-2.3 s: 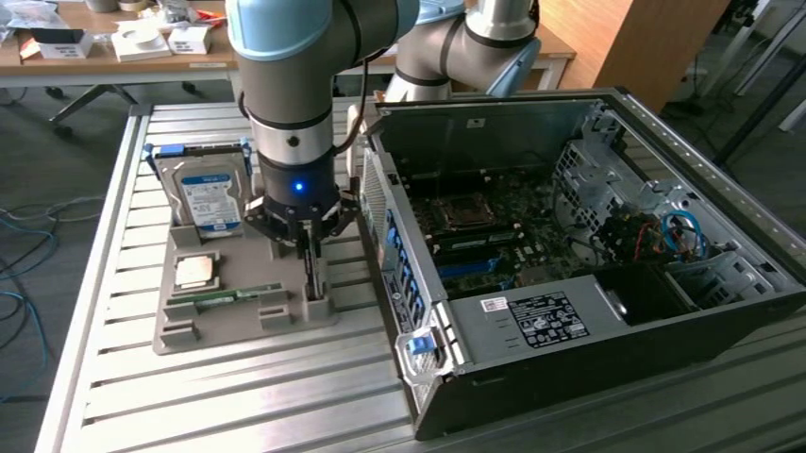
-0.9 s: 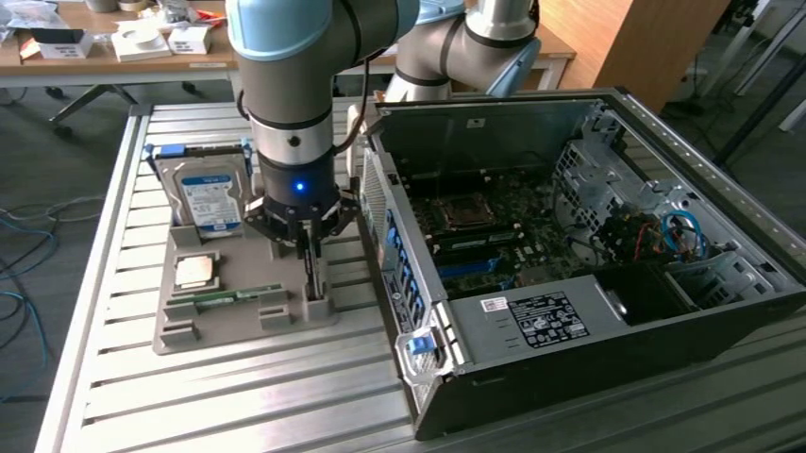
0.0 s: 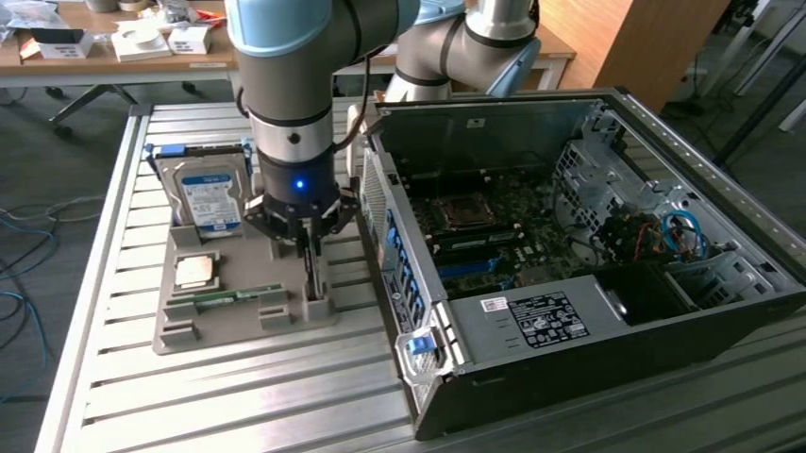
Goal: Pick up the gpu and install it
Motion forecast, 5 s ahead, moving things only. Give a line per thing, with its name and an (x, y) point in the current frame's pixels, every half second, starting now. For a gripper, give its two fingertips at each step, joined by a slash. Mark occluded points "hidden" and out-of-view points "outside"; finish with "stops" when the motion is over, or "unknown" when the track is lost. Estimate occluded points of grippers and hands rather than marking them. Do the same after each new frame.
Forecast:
graphics card: (310, 255) (310, 250) (309, 244) (308, 238) (307, 233) (307, 228) (306, 222) (306, 217) (305, 211) (305, 205) (304, 199)
gripper: (316, 246)/(303, 248) (316, 242)/(302, 243) (315, 236)/(302, 237) (315, 229)/(301, 231) (314, 224)/(300, 225) (314, 218)/(300, 220) (313, 213)/(299, 214) (313, 207)/(298, 209) (312, 201)/(298, 203) (312, 195)/(297, 196) (312, 189)/(296, 191)

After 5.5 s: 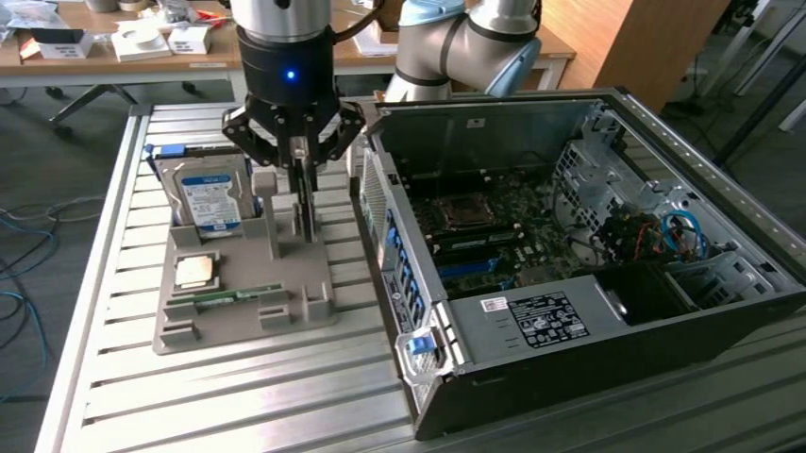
graphics card: (304, 193) (304, 186) (303, 176) (301, 164) (300, 153) (300, 142) (300, 133) (299, 129) (299, 127) stops
gripper: (311, 183)/(296, 185) (311, 177)/(295, 179) (310, 171)/(294, 172) (309, 162)/(293, 163) (308, 138)/(291, 139) (307, 132)/(290, 134) (307, 127)/(289, 128) (306, 121)/(289, 122) (306, 120)/(289, 121) (308, 119)/(290, 120) (313, 119)/(296, 120)

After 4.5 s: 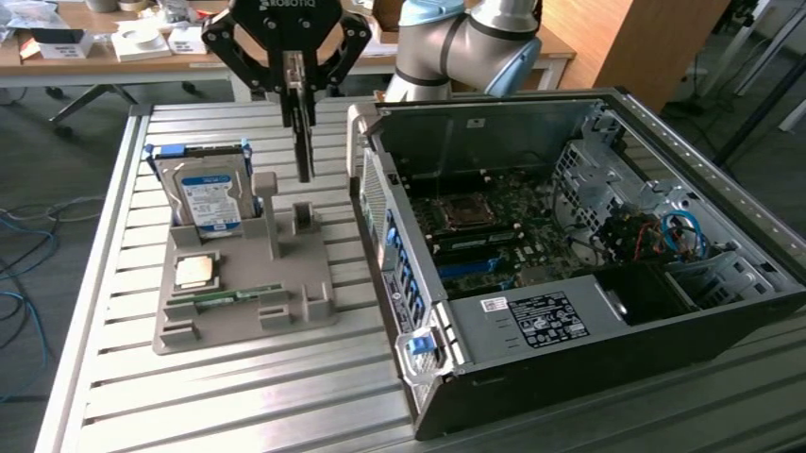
graphics card: (300, 126) (305, 125) (310, 125) (315, 125) (321, 125) (325, 125) (331, 123) (335, 123) (339, 123) (342, 123) (347, 123)
gripper: (308, 119)/(290, 120) (313, 119)/(296, 120) (317, 119)/(299, 120) (321, 119)/(304, 120) (326, 118)/(309, 119) (330, 118)/(313, 119) (336, 117)/(318, 118) (340, 117)/(322, 118) (343, 117)/(326, 118) (346, 117)/(329, 118) (351, 116)/(334, 117)

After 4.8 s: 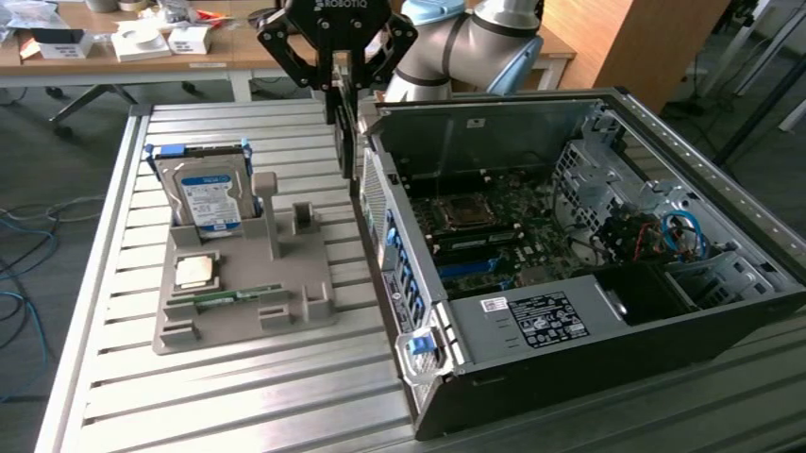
graphics card: (344, 123) (352, 123) (363, 122) (375, 122) (388, 121) (400, 121) (413, 121) (424, 120) (436, 120) (448, 119) (460, 118)
gripper: (348, 117)/(331, 117) (356, 116)/(339, 117) (366, 115)/(350, 116) (379, 114)/(363, 115) (391, 113)/(375, 114) (402, 113)/(386, 113) (414, 112)/(398, 113) (425, 111)/(410, 112) (436, 110)/(421, 111) (447, 109)/(432, 110) (459, 108)/(444, 109)

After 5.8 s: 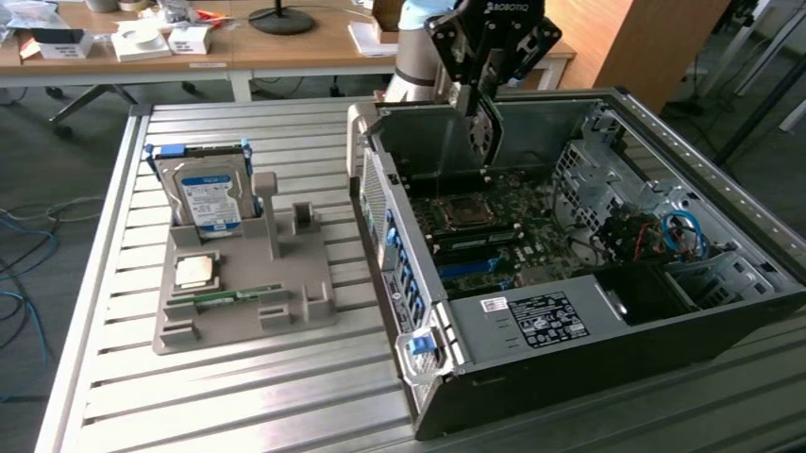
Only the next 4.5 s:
graphics card: (479, 117) (488, 116) (498, 115) (508, 115) (520, 114) (531, 113) (541, 112) (548, 112) stops
gripper: (478, 107)/(464, 108) (489, 106)/(475, 107) (498, 105)/(484, 106) (509, 104)/(495, 105) (522, 103)/(509, 104) (534, 103)/(521, 103) (544, 102)/(531, 103) (553, 101)/(540, 102) (556, 101)/(543, 102) (559, 101)/(546, 101)

